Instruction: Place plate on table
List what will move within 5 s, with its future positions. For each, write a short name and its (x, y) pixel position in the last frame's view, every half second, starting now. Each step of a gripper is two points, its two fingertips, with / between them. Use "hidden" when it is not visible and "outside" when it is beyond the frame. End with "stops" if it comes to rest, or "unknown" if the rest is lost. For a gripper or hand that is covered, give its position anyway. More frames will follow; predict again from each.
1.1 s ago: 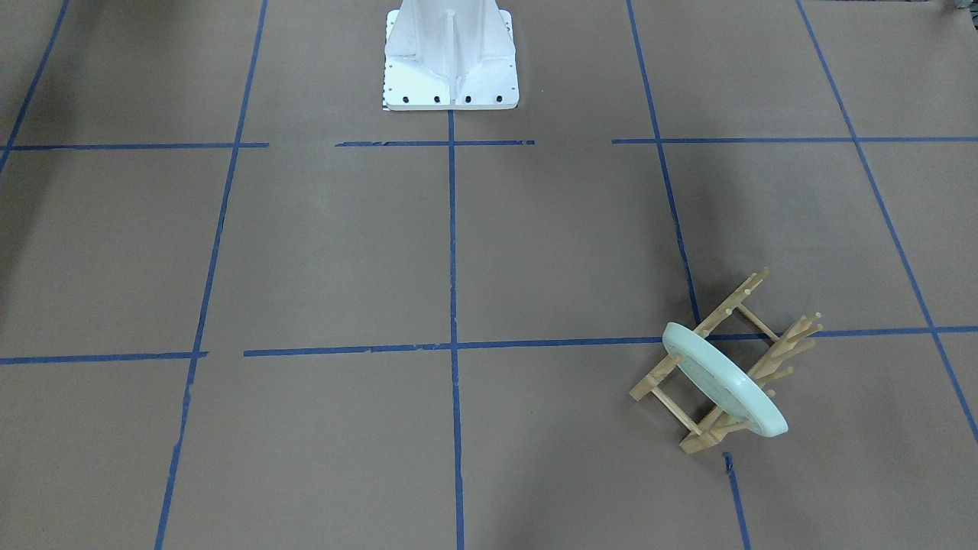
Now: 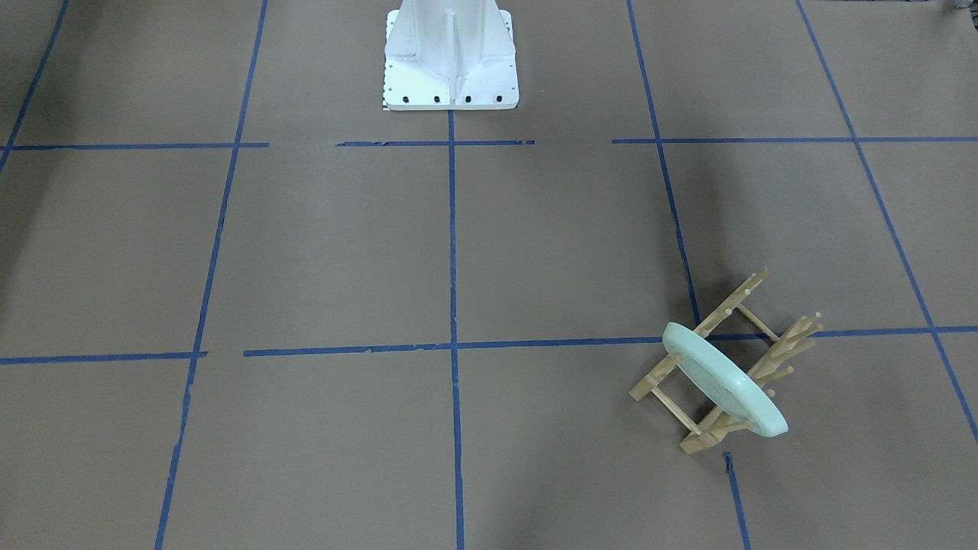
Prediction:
pale green plate: (723, 380) (723, 380) (723, 380) (723, 380) (723, 380) (723, 380) (725, 376) (724, 369) (683, 320) (641, 271) (611, 248)
robot's left gripper: outside outside (969, 270)/(946, 279) (876, 325)/(864, 349) (805, 370)/(817, 396) (756, 372)/(757, 396) (740, 382)/(739, 394) (740, 382)/(740, 382) (762, 342)/(762, 342) (653, 285)/(653, 285) (561, 254)/(560, 255)

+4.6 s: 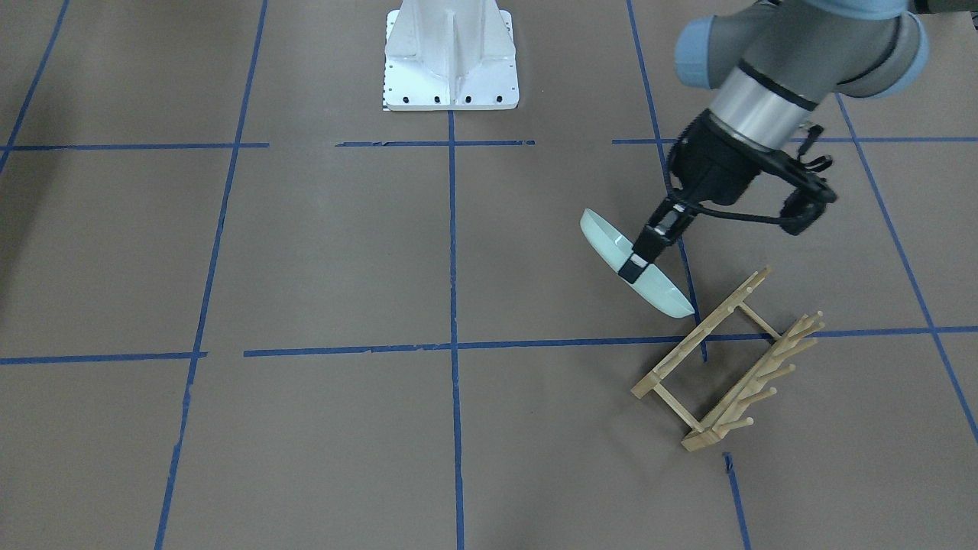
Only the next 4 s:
pale green plate: (636, 264) (607, 245) (579, 226) (565, 217) stops
robot's left gripper: (630, 279)/(630, 280) (558, 254)/(557, 254) (532, 247)/(531, 248) (523, 229)/(512, 234) (635, 269)/(577, 288) (948, 306)/(871, 308) outside outside outside

